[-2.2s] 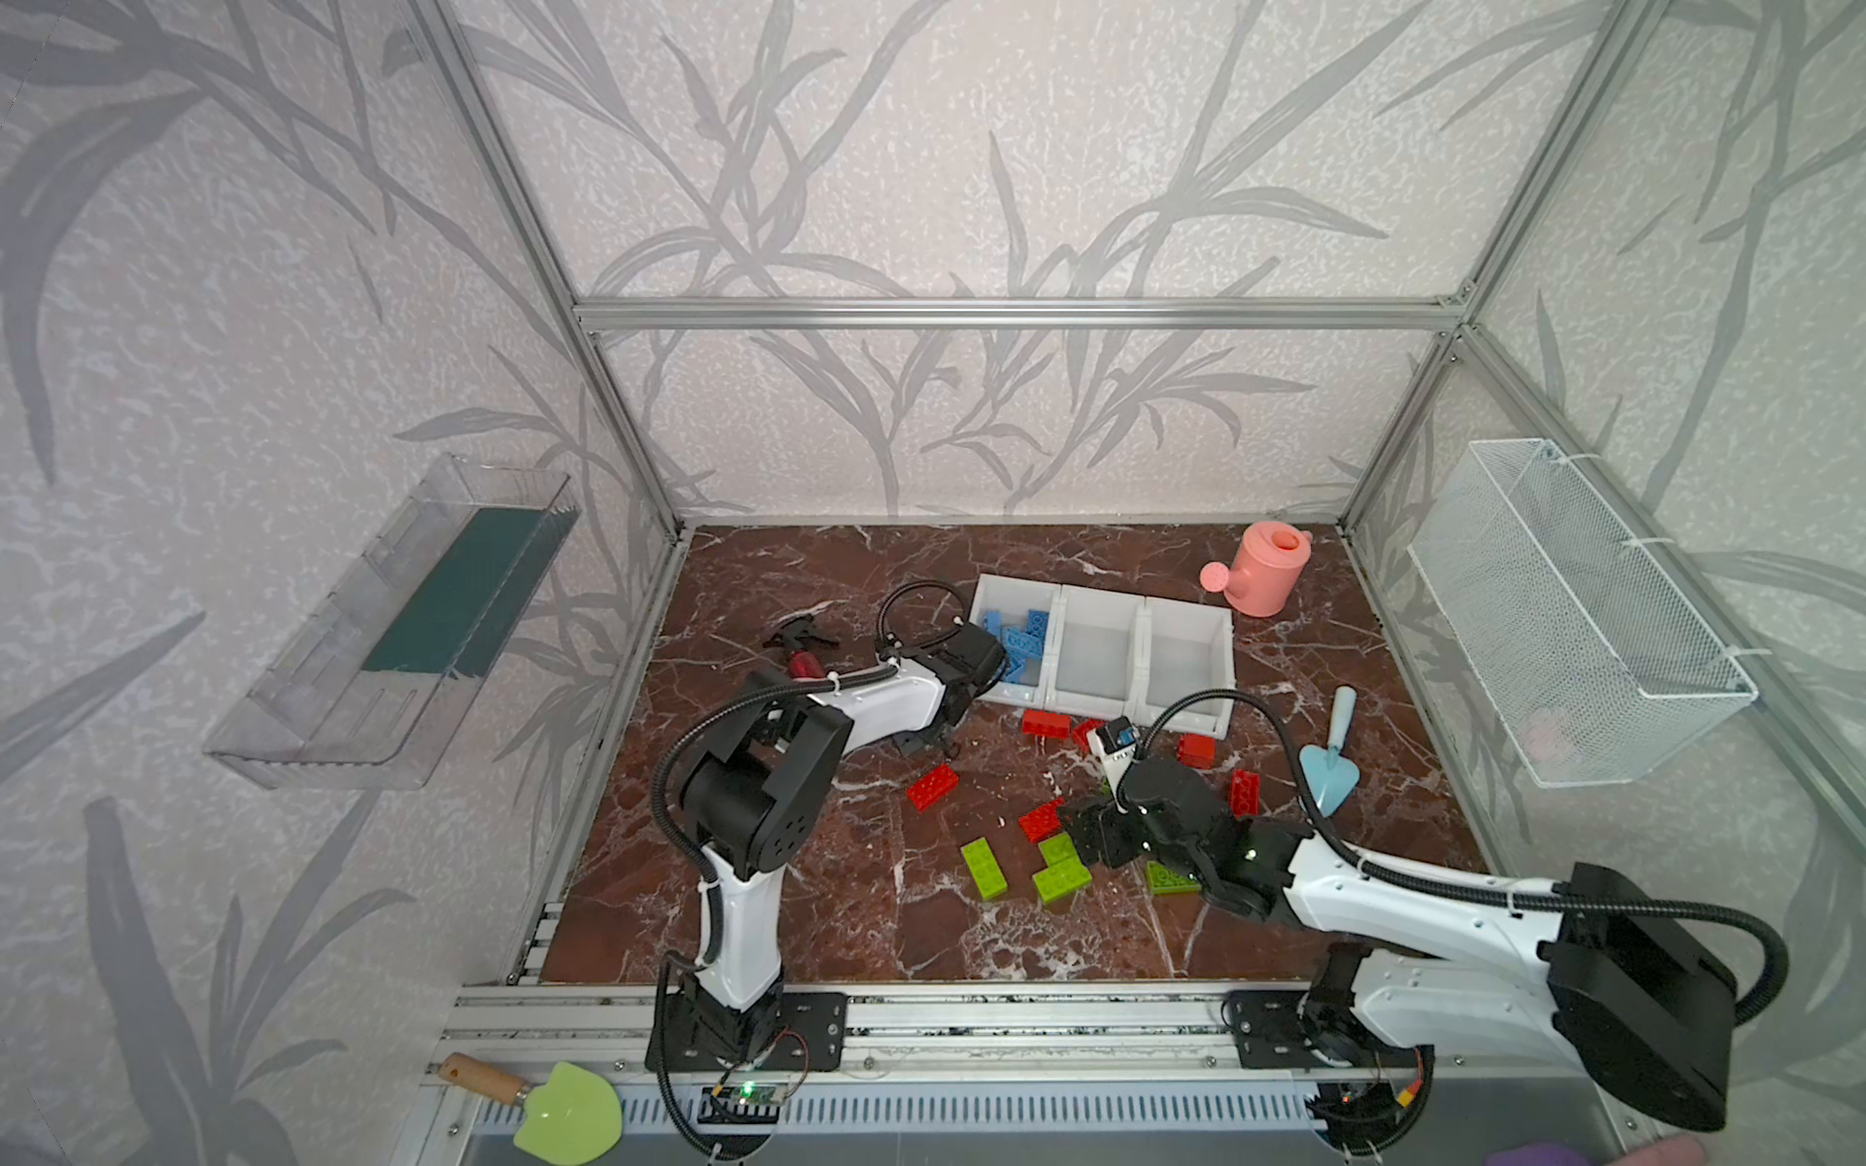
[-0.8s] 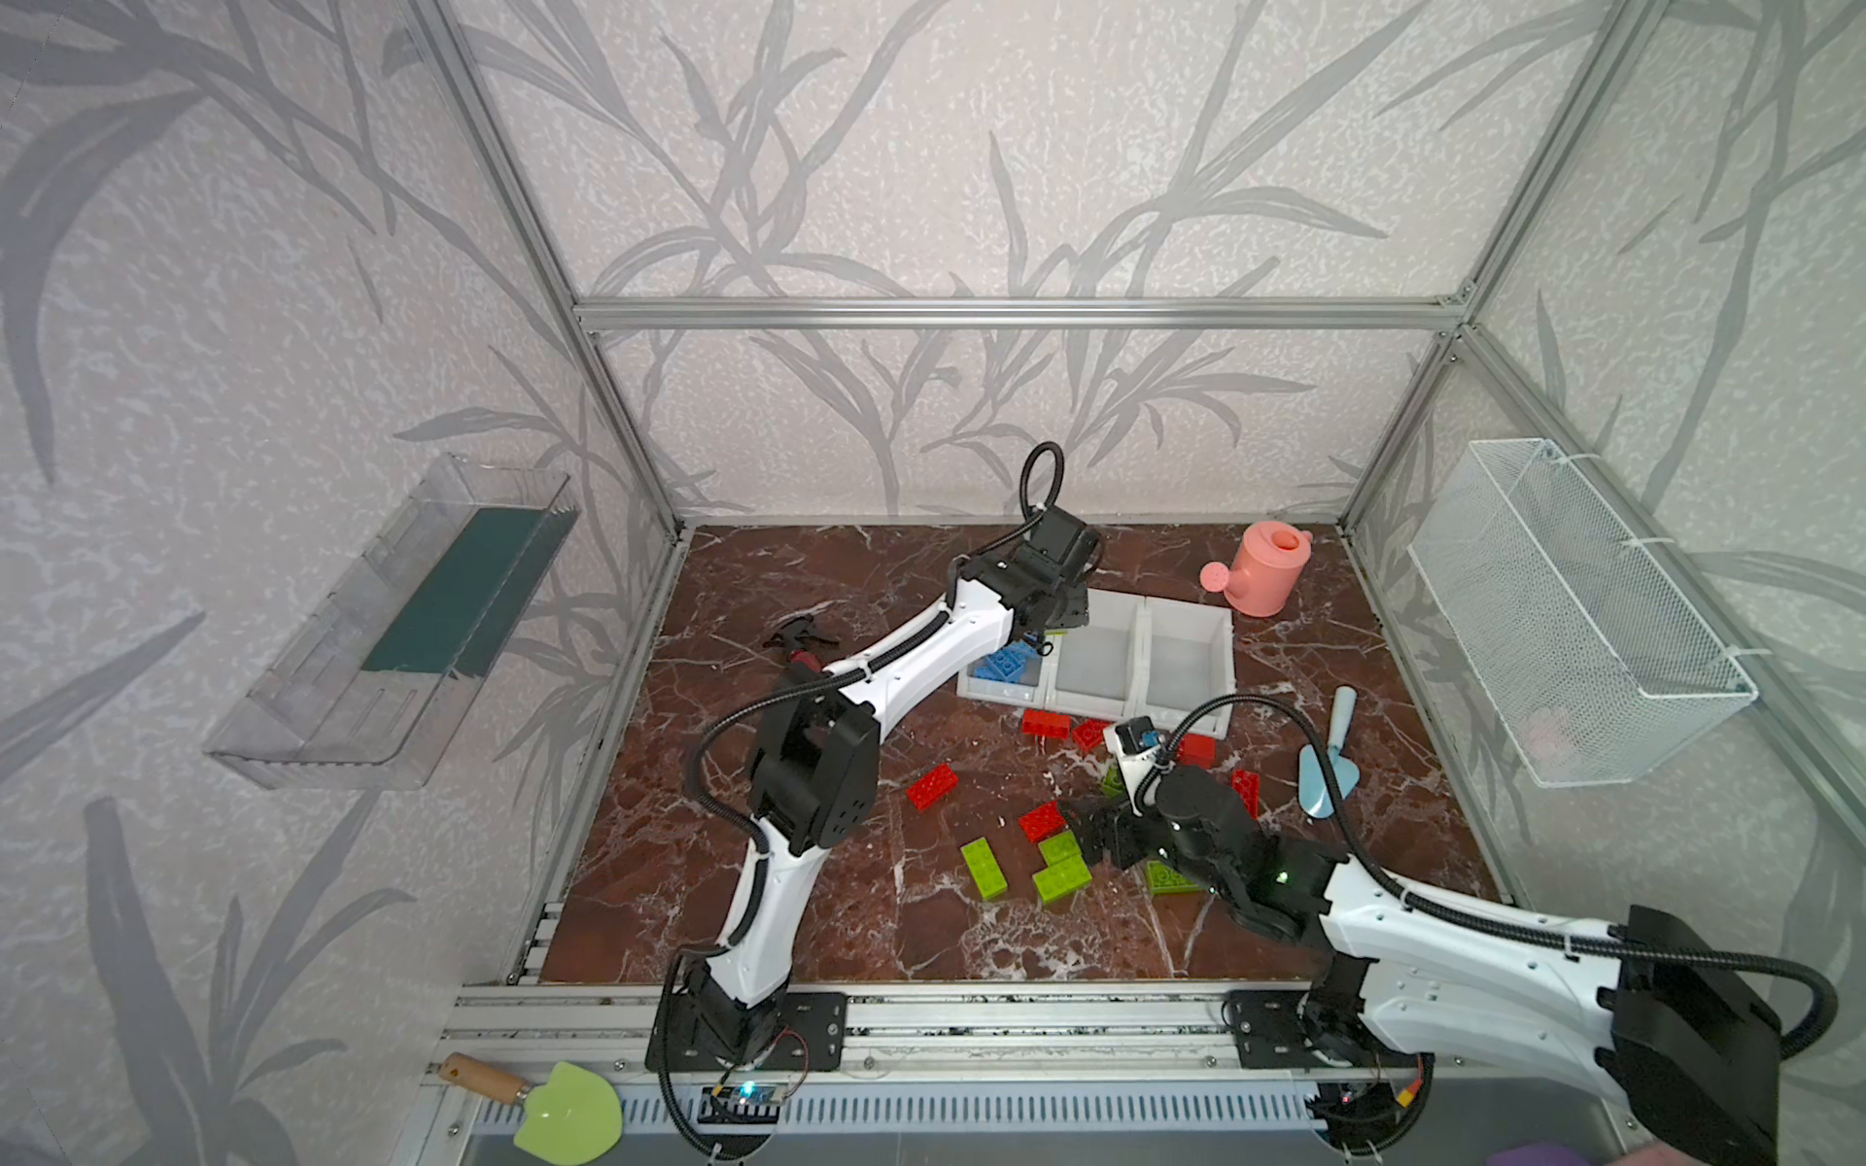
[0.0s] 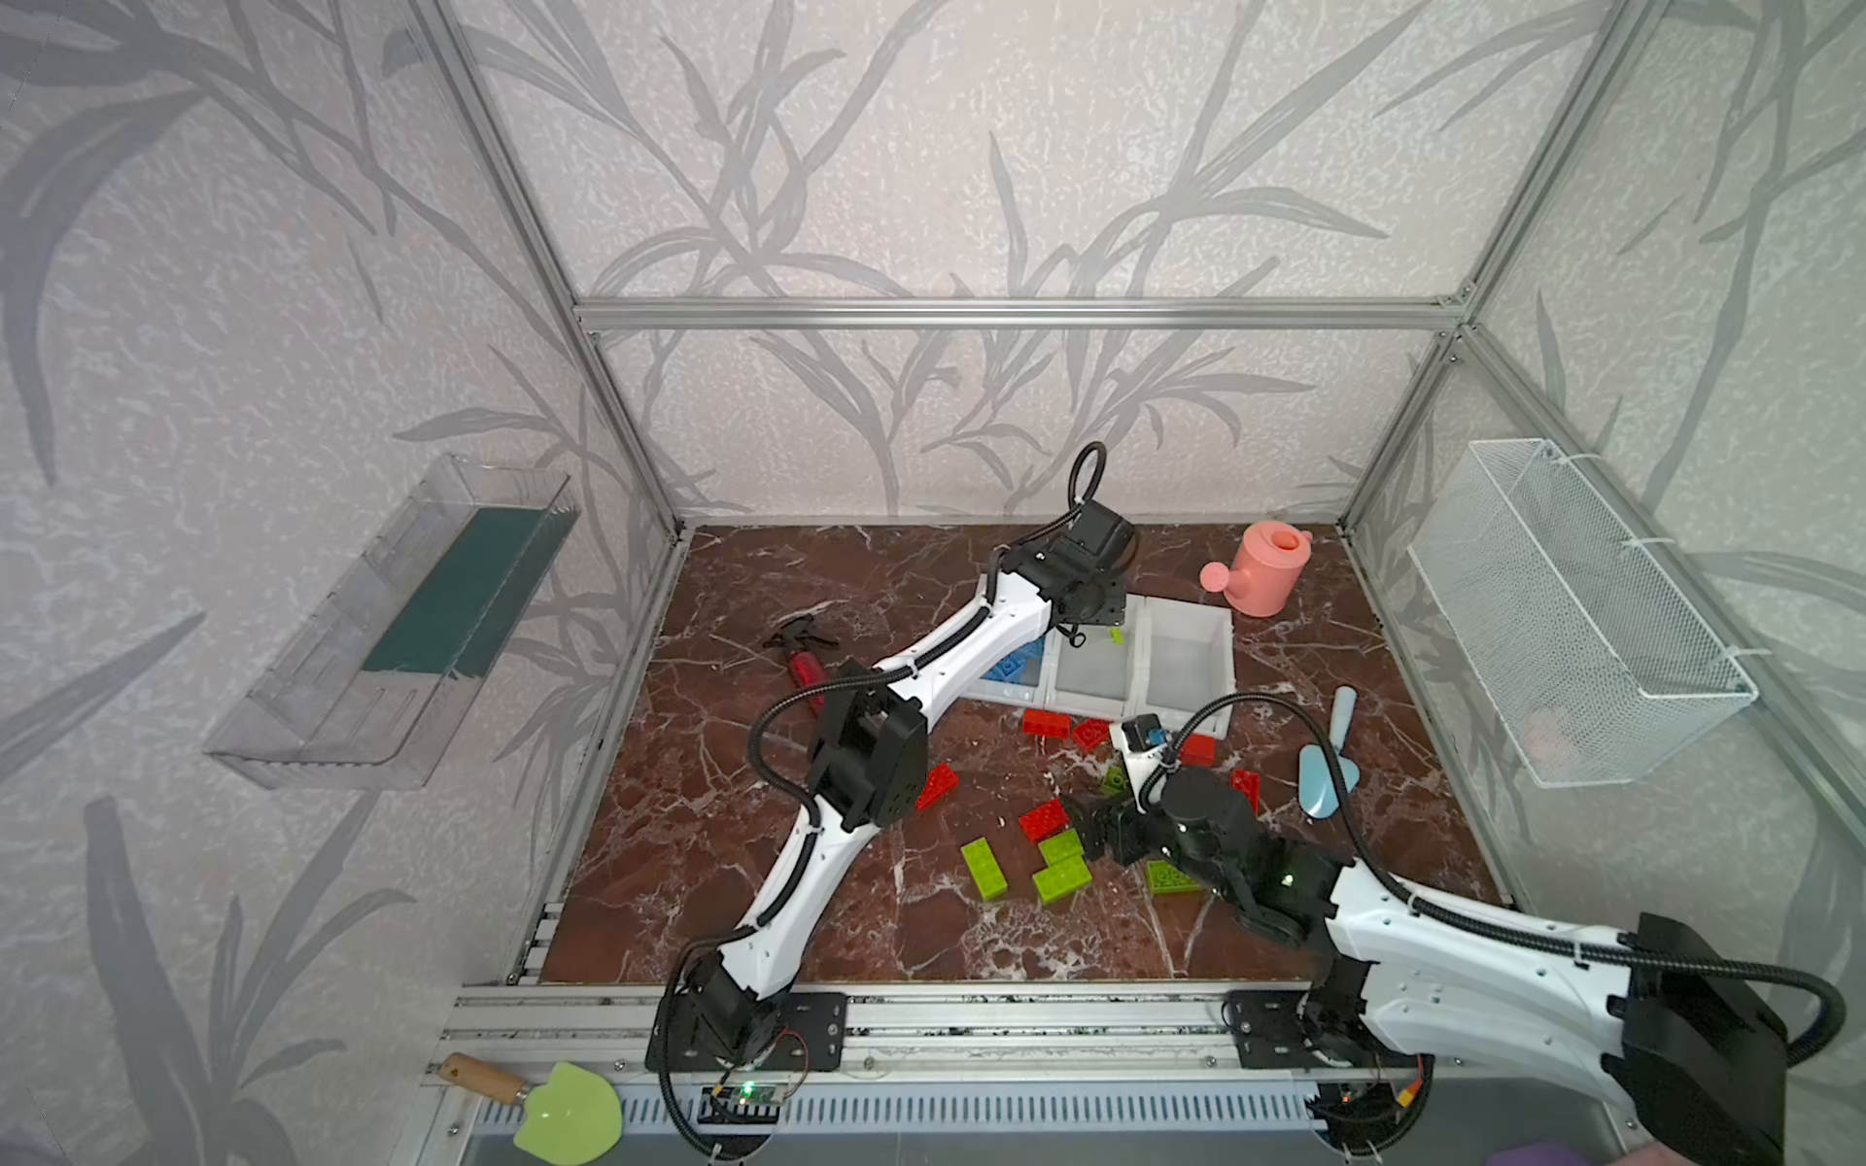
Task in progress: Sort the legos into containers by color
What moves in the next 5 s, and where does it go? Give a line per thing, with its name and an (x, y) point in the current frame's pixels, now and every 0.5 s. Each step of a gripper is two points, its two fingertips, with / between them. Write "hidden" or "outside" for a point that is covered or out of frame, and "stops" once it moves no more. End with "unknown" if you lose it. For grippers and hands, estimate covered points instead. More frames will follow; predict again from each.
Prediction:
green lego brick: (1125, 787) (1125, 787) (1125, 787) (1125, 787) hidden hidden hidden hidden hidden hidden (1093, 673)
robot's left gripper: (1081, 600)/(1118, 602) (1036, 623)/(1092, 627) (936, 665)/(999, 662) (849, 718)/(913, 714) (842, 730)/(907, 726) (829, 739)/(894, 732) (814, 750)/(881, 744) (808, 753)/(877, 749) (808, 758)/(893, 758) (812, 760)/(894, 760) (840, 783)/(915, 778)
robot's right gripper: (1062, 796)/(1121, 767) (1093, 783)/(1159, 760) (1088, 763)/(1152, 753) (1086, 792)/(1145, 778) (1088, 808)/(1130, 793) (1100, 805)/(1122, 796) (1087, 769)/(1109, 761) (1076, 705)/(1099, 698) (1074, 650)/(1097, 646) (1071, 644)/(1108, 639) (1083, 650)/(1133, 644)

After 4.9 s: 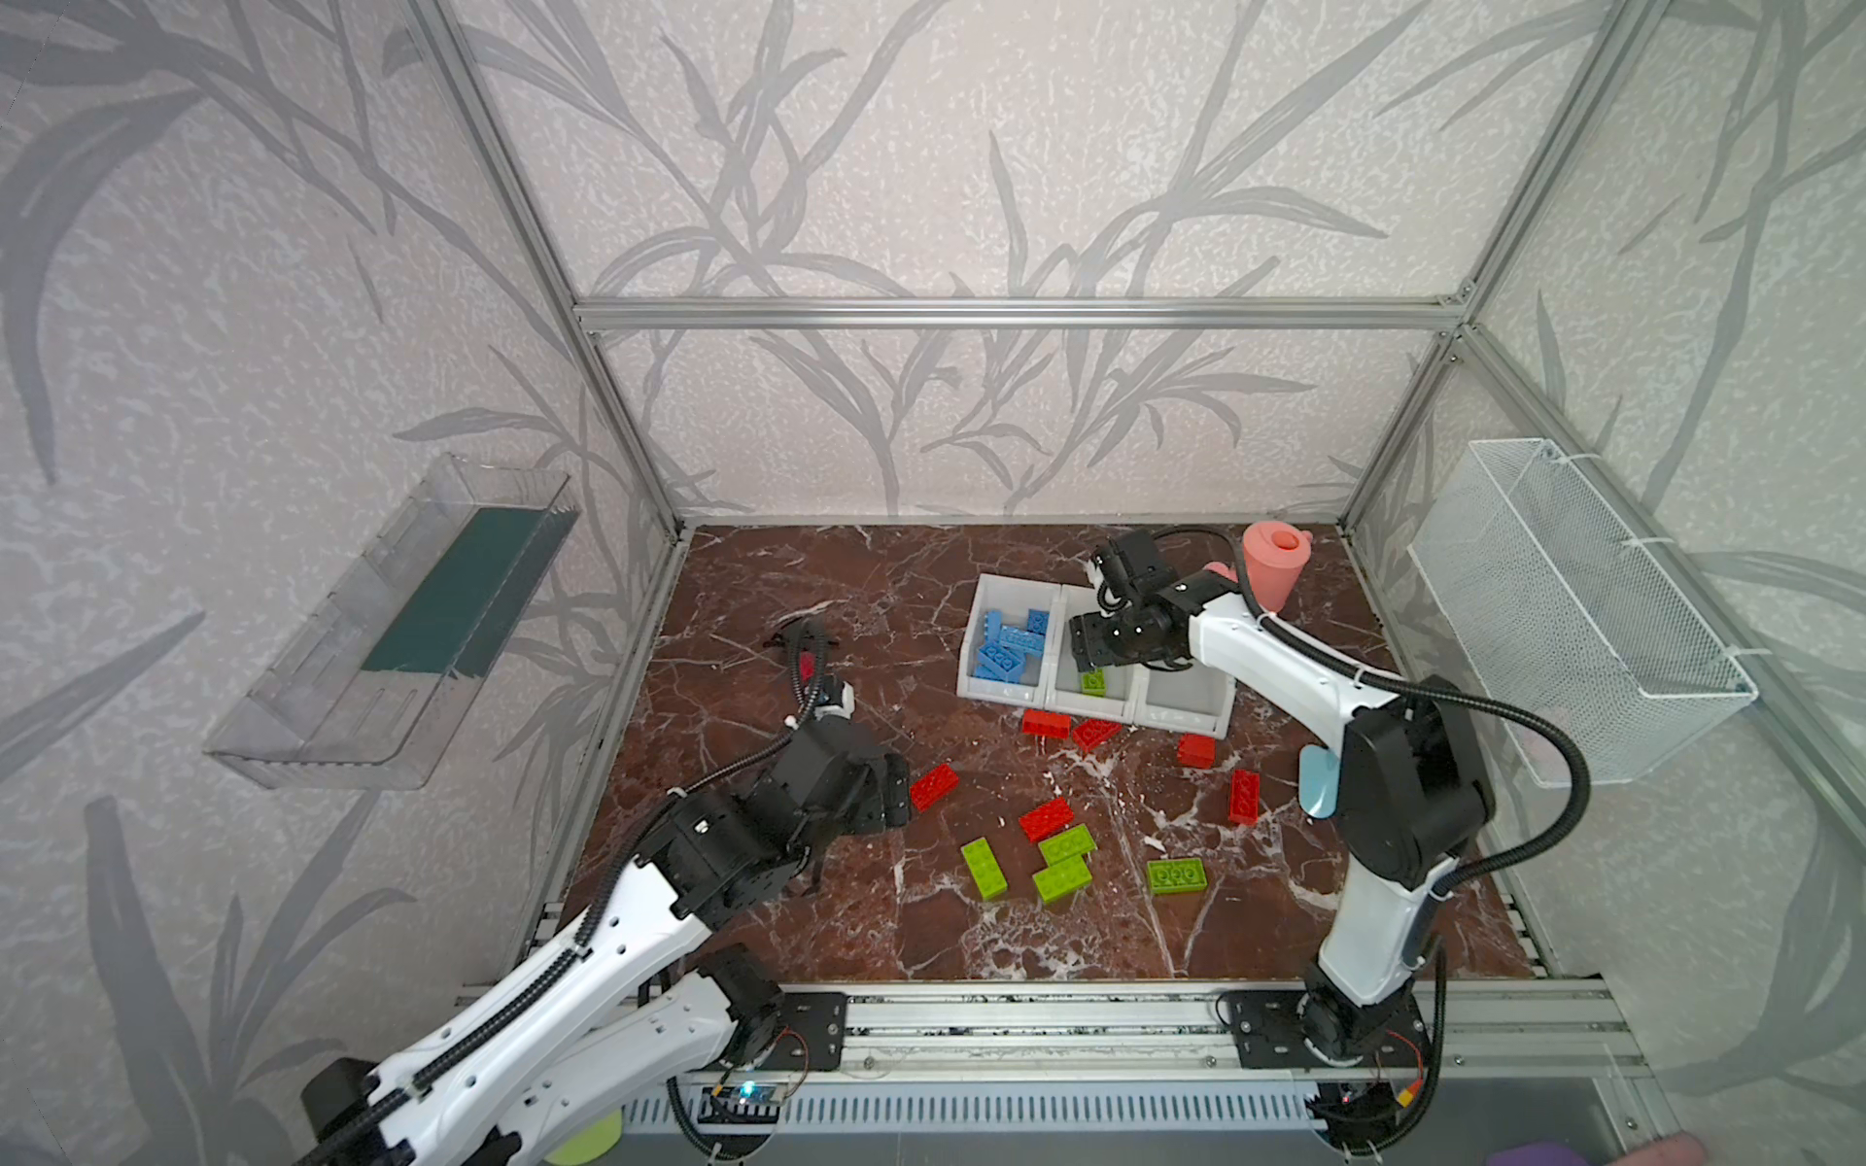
green lego brick: (983, 869) (983, 869) hidden hidden hidden hidden hidden hidden hidden (1070, 670) (1070, 670)
robot's left gripper: (831, 774)/(907, 771) (881, 827)/(951, 817) (926, 851)/(995, 841) (947, 858)/(1006, 851) (965, 865)/(994, 862) (970, 826)/(994, 824) (978, 704)/(1002, 703) (1052, 647)/(1074, 649) (1079, 631)/(1101, 634) (1067, 632)/(1118, 641) (997, 642)/(1062, 646)
robot's right gripper: (1075, 649)/(1123, 642) (1124, 687)/(1176, 684) (1148, 728)/(1201, 725) (1154, 731)/(1207, 728) (1154, 731)/(1207, 728) (1154, 751)/(1207, 747) (1145, 779)/(1194, 777) (1139, 781)/(1186, 779) (1145, 773)/(1192, 772) (1132, 790)/(1192, 781) (1083, 835)/(1147, 804)

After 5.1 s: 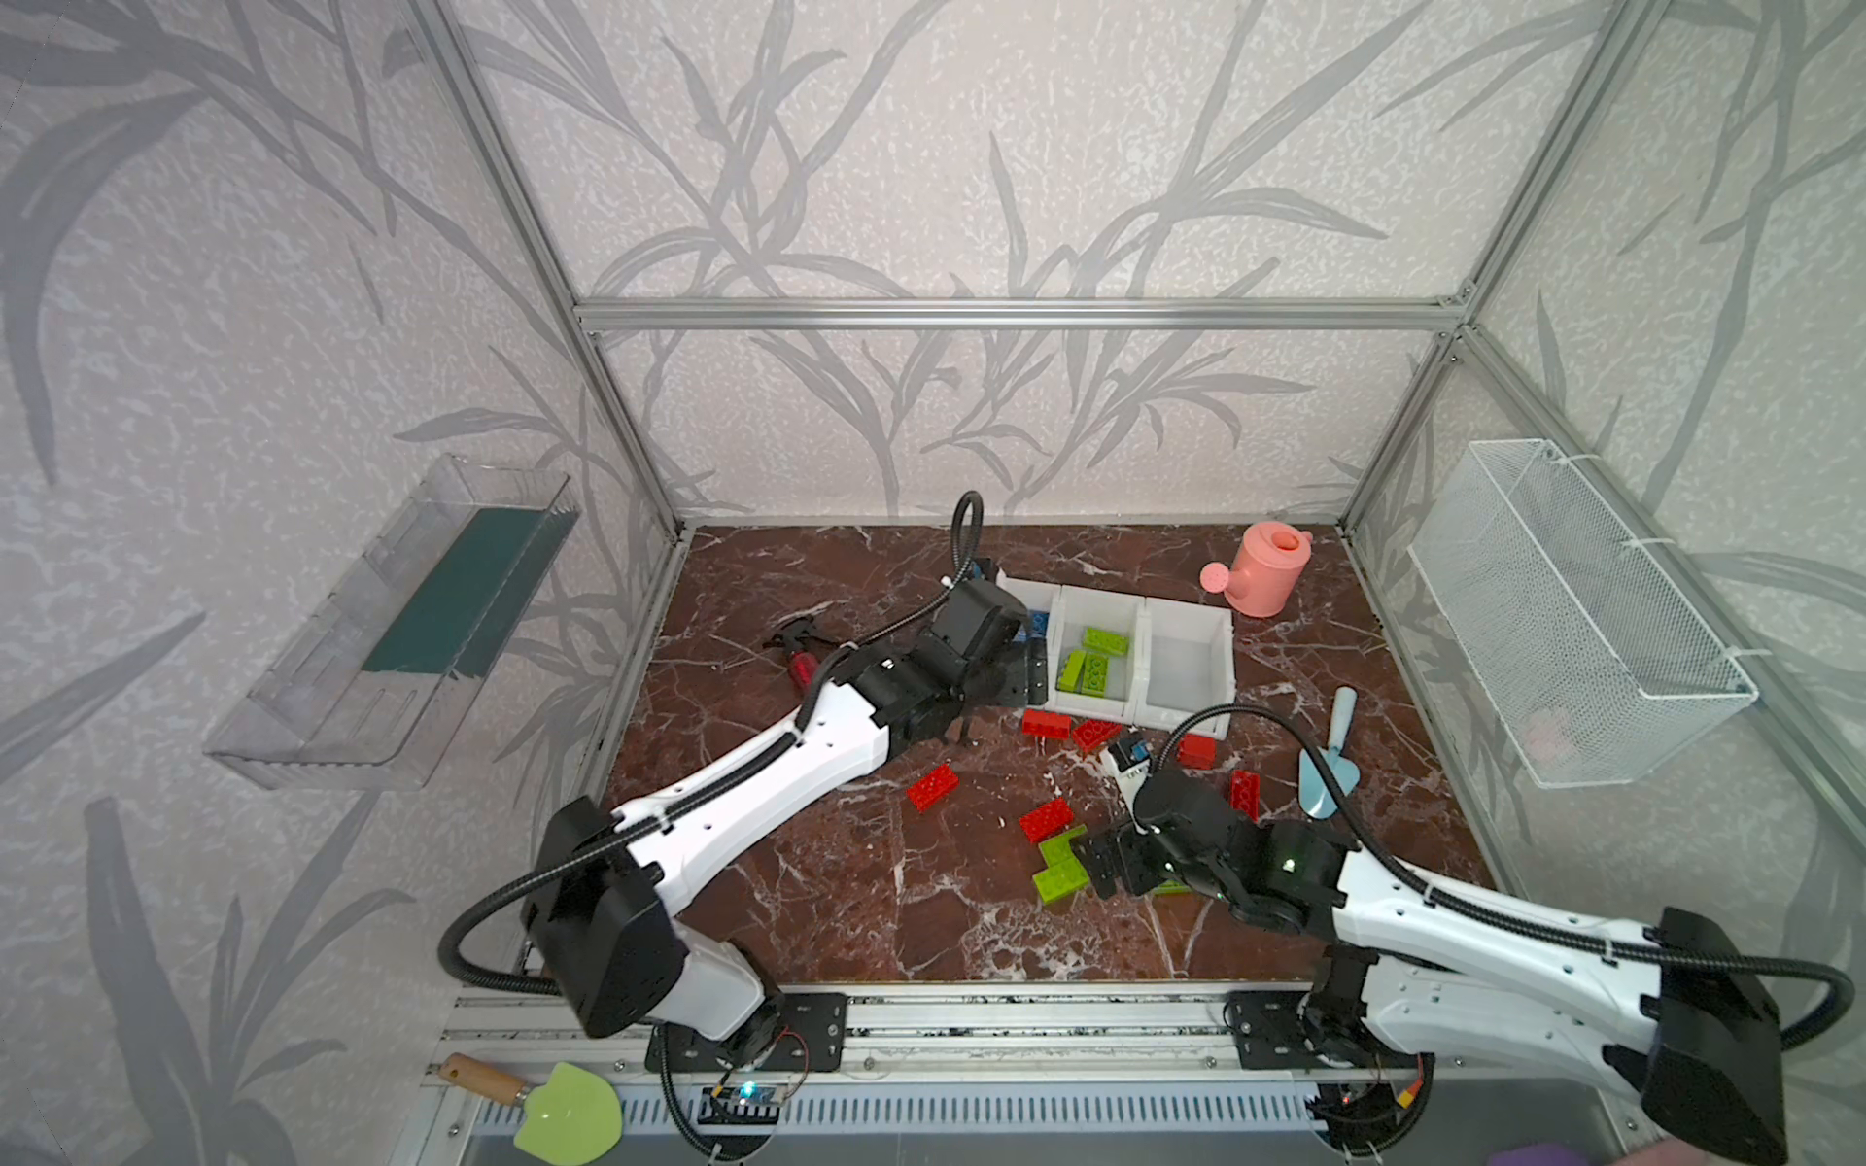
green lego brick: (1067, 845) hidden hidden hidden hidden hidden hidden hidden hidden hidden (1102, 635)
robot's left gripper: (977, 657)/(1043, 659) (898, 721)/(963, 718) (874, 760)/(939, 755) (872, 768)/(937, 762) (877, 770)/(941, 765) (877, 771)/(941, 765) (877, 771)/(941, 765) (877, 771)/(941, 765) (868, 775)/(932, 767) (871, 786)/(935, 782) (892, 796)/(955, 798)
robot's right gripper: (1073, 844)/(1138, 811) (1049, 854)/(1116, 827) (1034, 845)/(1103, 821) (1034, 850)/(1097, 827) (1024, 845)/(1076, 825) (1021, 845)/(1076, 823) (1025, 850)/(1081, 828) (1036, 854)/(1083, 834) (1049, 787)/(1096, 771) (1087, 669)/(1134, 665) (1078, 610)/(1122, 611)

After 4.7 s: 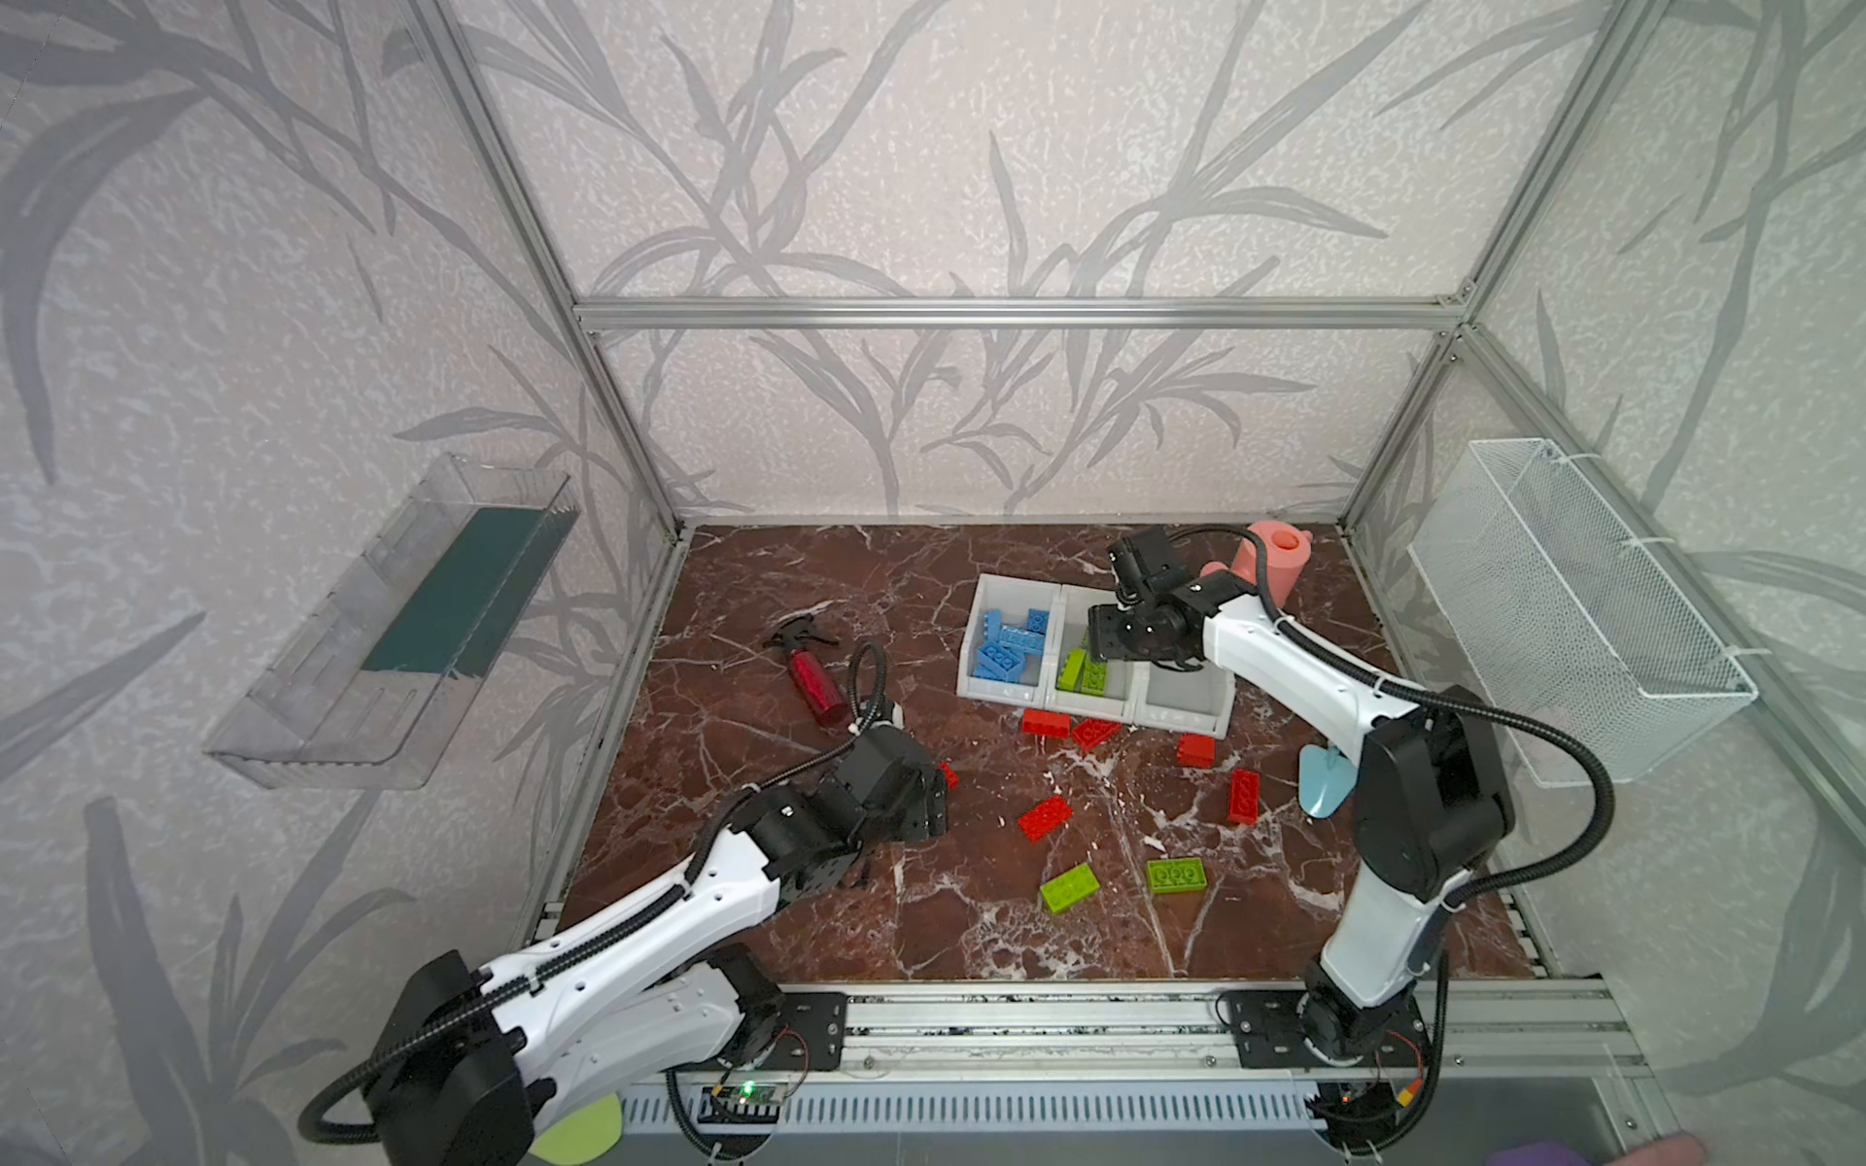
green lego brick: (1067, 886) (1067, 886) (1067, 886) (1067, 886) hidden hidden hidden hidden hidden hidden (1108, 676)
robot's left gripper: (881, 792)/(945, 790) (901, 795)/(963, 800) (963, 819)/(1021, 851) (1028, 854)/(1073, 901) (1043, 869)/(1081, 913) (1063, 882)/(1081, 902) (1075, 861)/(1091, 881) (1085, 726)/(1104, 740) (1098, 648)/(1118, 656) (1088, 631)/(1107, 638) (1068, 631)/(1115, 645)
robot's right gripper: (1090, 640)/(1136, 639) (1073, 606)/(1119, 608) (1083, 608)/(1139, 611) (1154, 670)/(1211, 682) (1177, 719)/(1235, 731) (1179, 725)/(1238, 735) (1180, 740)/(1239, 750) (1178, 763)/(1236, 771) (1170, 774)/(1229, 780) (1163, 776)/(1221, 779) (1163, 788)/(1228, 786)

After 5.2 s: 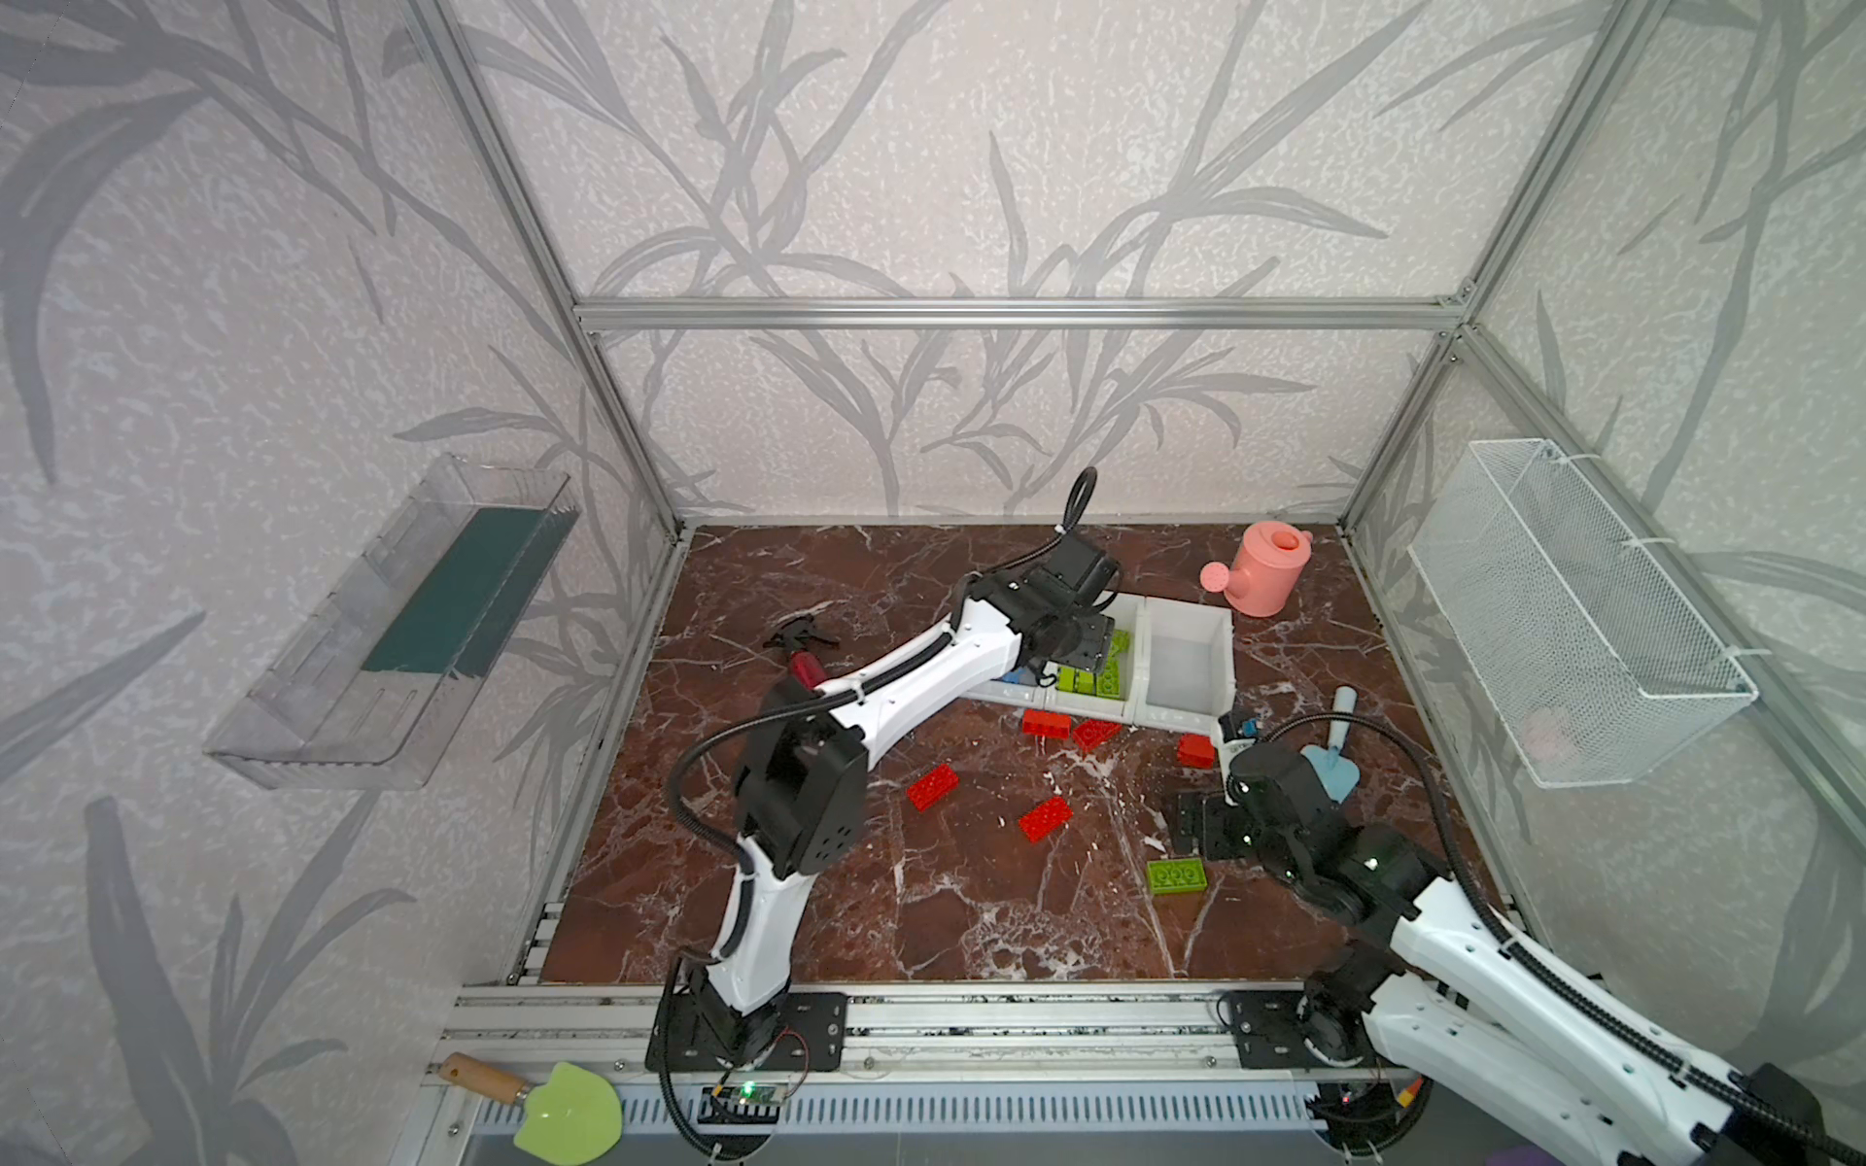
green lego brick: (1175, 874) (1175, 874) hidden hidden hidden hidden hidden hidden (1096, 668) stops
robot's left gripper: (1048, 631)/(1100, 644) (977, 688)/(1050, 701) (918, 734)/(992, 742) (904, 749)/(977, 755) (886, 756)/(960, 761) (862, 782)/(936, 785) (852, 803)/(925, 805) (851, 810)/(924, 812) (869, 824)/(935, 831) (883, 807)/(934, 810) (904, 788)/(943, 789)
robot's right gripper: (1162, 803)/(1231, 796) (1150, 855)/(1226, 839) (1142, 869)/(1218, 857) (1144, 884)/(1203, 875) (1141, 875)/(1191, 866) (1097, 745)/(1145, 738) (1081, 658)/(1125, 656) (1070, 644)/(1125, 642) (1079, 657)/(1137, 655) (1107, 691)/(1165, 688) (1127, 703)/(1186, 699)

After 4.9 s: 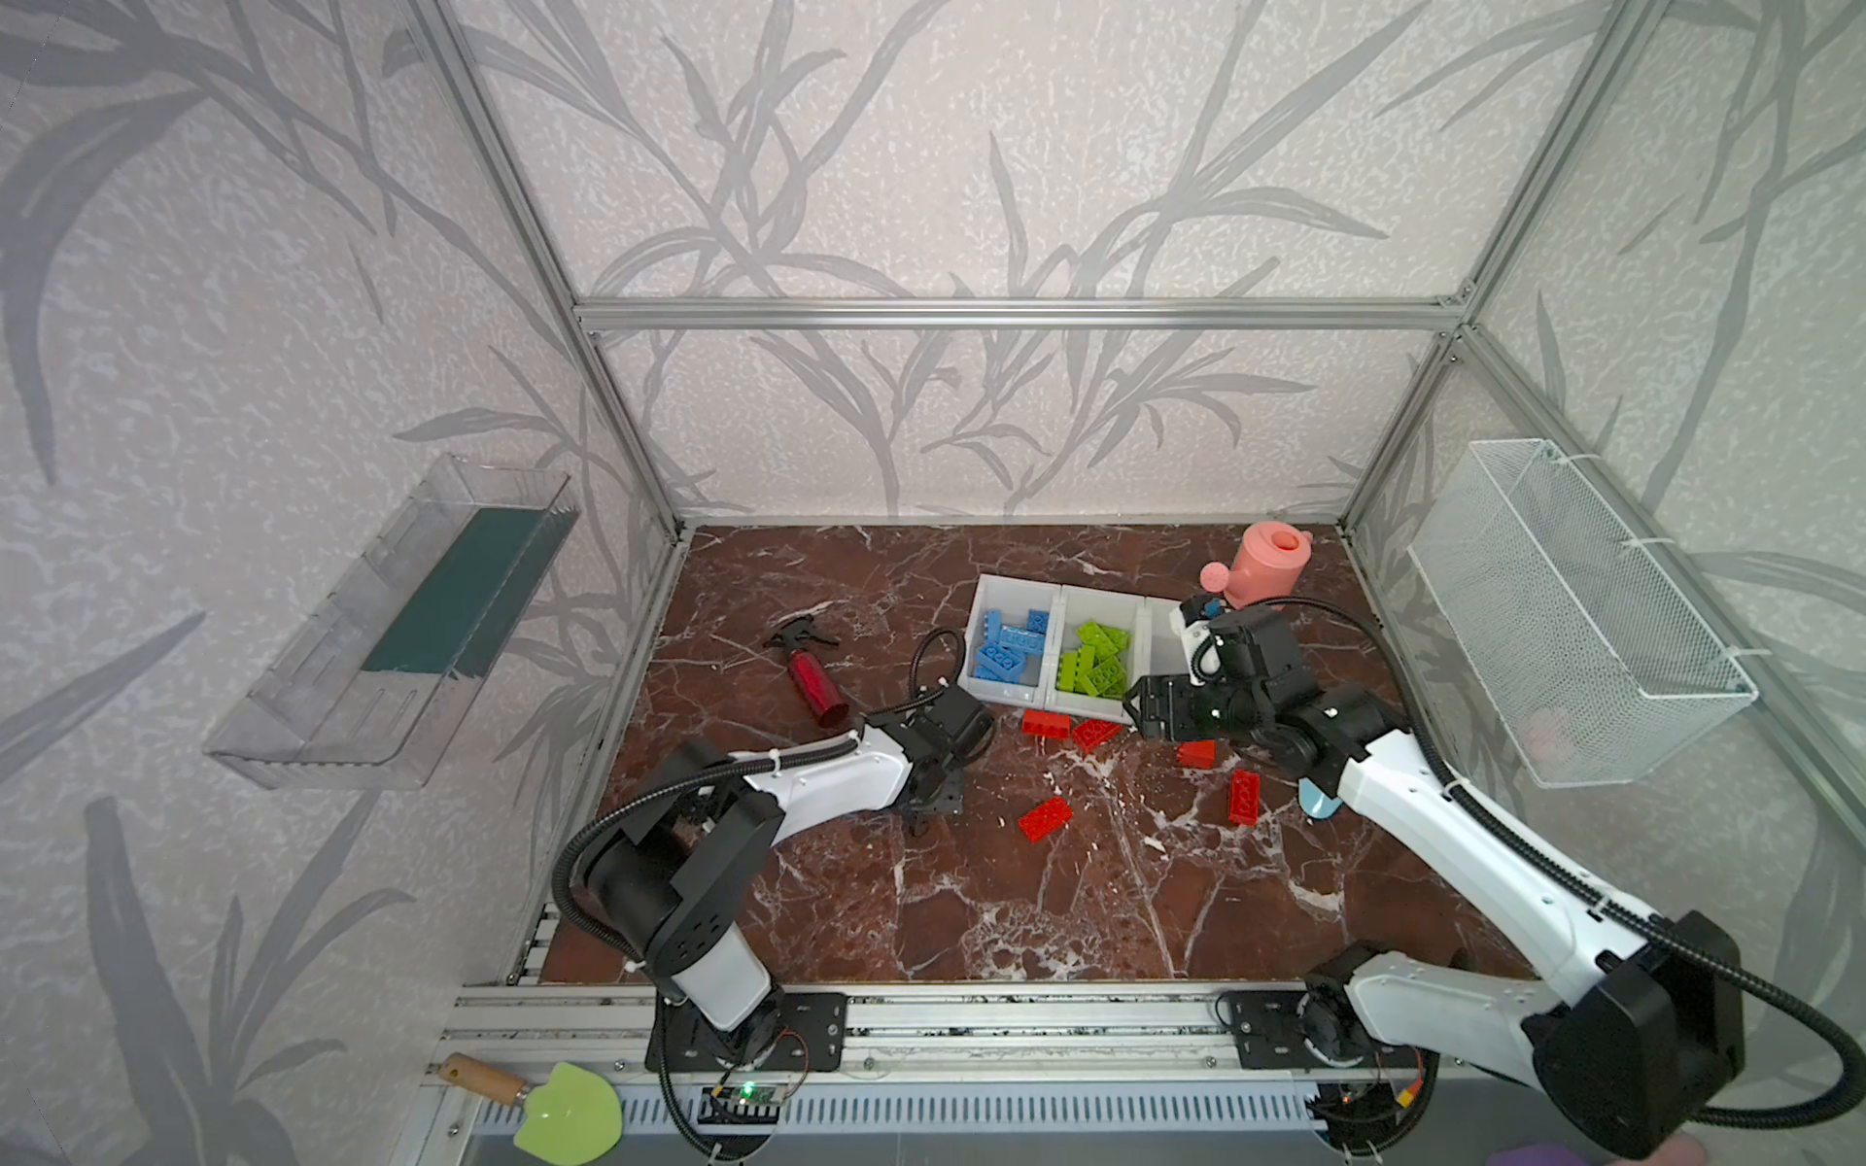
red lego brick: hidden hidden hidden hidden (1178, 630) (1193, 634) (1181, 686) stops
robot's left gripper: (898, 789)/(942, 791) (919, 787)/(941, 788) (947, 770)/(969, 772) (1048, 687)/(1070, 690) (1135, 651)/(1156, 655) (1184, 645)/(1204, 650) (1167, 645)/(1207, 655) (1096, 621)/(1149, 631) (948, 673)/(1020, 679) (867, 739)/(941, 738) (858, 758)/(931, 755)
robot's right gripper: (1125, 700)/(1183, 696) (1133, 713)/(1191, 708) (1141, 758)/(1197, 753) (1146, 815)/(1196, 810) (1139, 830)/(1187, 825) (1136, 831)/(1184, 825) (1135, 840)/(1183, 832) (1101, 850)/(1162, 822) (1034, 828)/(1094, 790) (1009, 836)/(1068, 795) (1015, 841)/(1070, 802)

